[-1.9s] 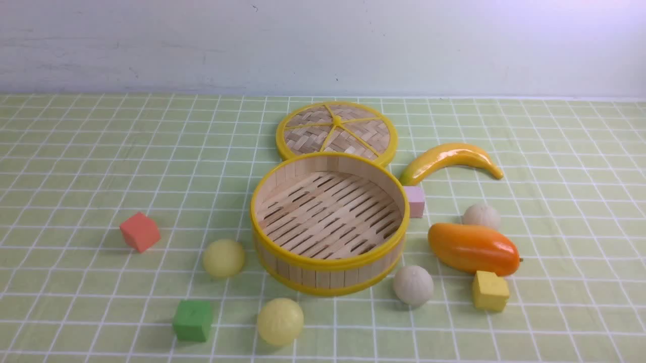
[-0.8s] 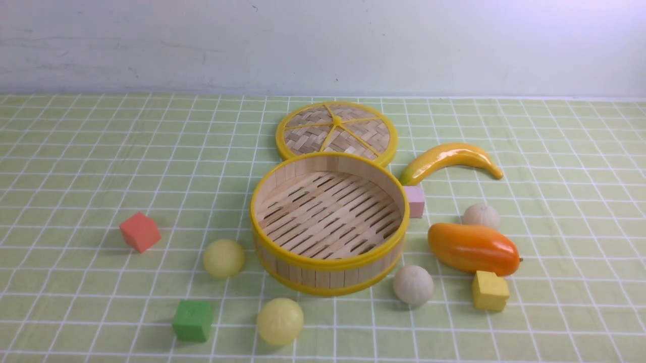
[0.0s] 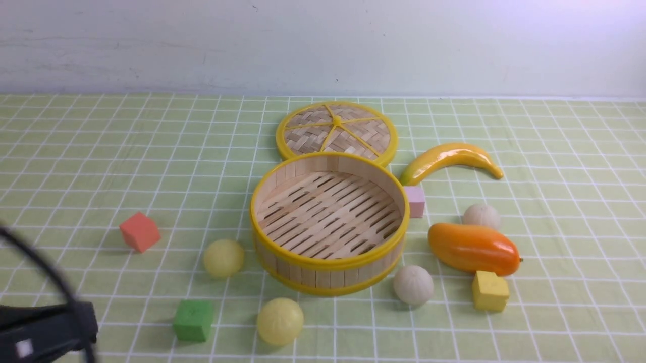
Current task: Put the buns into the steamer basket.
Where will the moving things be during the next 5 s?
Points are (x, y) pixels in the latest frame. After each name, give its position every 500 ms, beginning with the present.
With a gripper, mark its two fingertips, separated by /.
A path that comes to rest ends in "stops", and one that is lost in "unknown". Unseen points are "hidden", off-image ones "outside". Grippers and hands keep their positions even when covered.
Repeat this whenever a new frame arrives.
yellow bun: (224, 258) (224, 258) (224, 258) (224, 258) (224, 258) (224, 258) (222, 260) (246, 239) (284, 208) (282, 218) (281, 224)
robot's left gripper: (80, 315)/(80, 315) (170, 300)/(170, 300) (208, 248)/(216, 250) (216, 246)/(237, 252) (223, 246)/(229, 248) (215, 240)/(232, 245) (219, 246)/(235, 251) (222, 211)/(222, 211) (283, 212)/(284, 213) (256, 178)/(284, 185) (275, 320)/(280, 322)

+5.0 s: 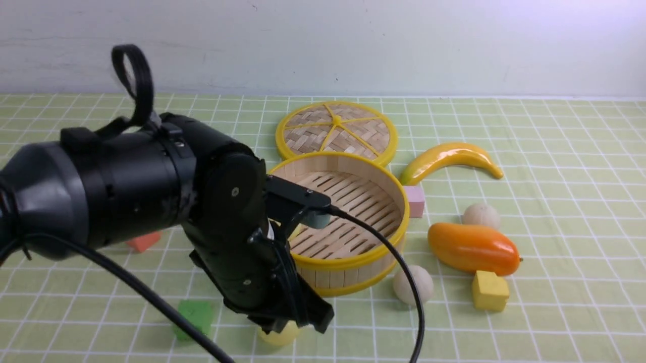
yellow bun: (281, 322) (281, 322) (281, 322) (281, 322) (280, 324) (291, 308) (343, 229) (341, 235) stops
robot's left gripper: (275, 320)/(280, 322) (273, 297)/(294, 310) (276, 301)/(295, 311) (276, 305)/(295, 315) (277, 310)/(294, 321) (284, 308)/(284, 308) (346, 221)/(349, 222) (335, 163)/(358, 172) (215, 226)/(215, 226) (98, 343)/(98, 343) outside
robot's right gripper: outside outside outside outside outside outside outside outside outside outside (635, 342)/outside

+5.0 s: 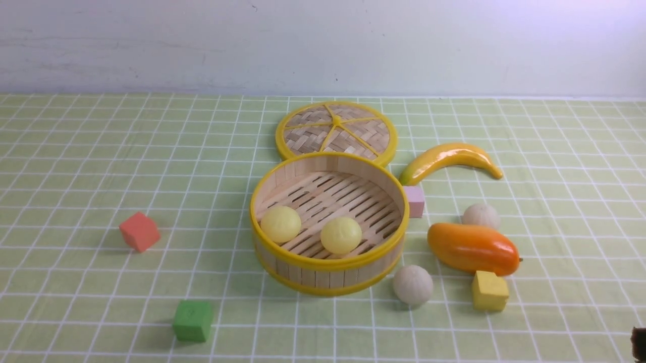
white bun: (413, 285) (413, 285) (413, 285) (414, 286) (422, 280) (399, 235) (371, 205) stops
white bun: (481, 220) (481, 220) (481, 220) (481, 220) hidden (481, 220) (481, 220) (481, 220) (481, 220) (465, 204) (439, 179)
robot's right gripper: (635, 342)/outside (489, 299)/(500, 293) (404, 285)/(429, 270) (398, 273)/(420, 263) (406, 276)/(411, 274) (391, 207)/(393, 206) (368, 199)/(374, 197) (395, 162)/(433, 150) (469, 205)/(496, 204) (466, 207)/(487, 206) (473, 184)/(475, 184)

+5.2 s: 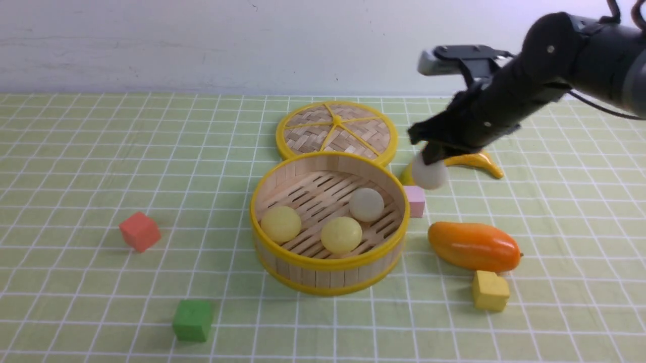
white bun: (430, 170) (326, 195) (317, 196) stops
robot's left gripper: outside outside outside outside outside outside outside outside (9, 325)/(10, 325) outside outside
robot's right gripper: (428, 157)/(430, 157) (316, 180)/(321, 178) (325, 149)/(360, 139) (495, 224)/(495, 224) (627, 327)/(628, 327) outside outside stops

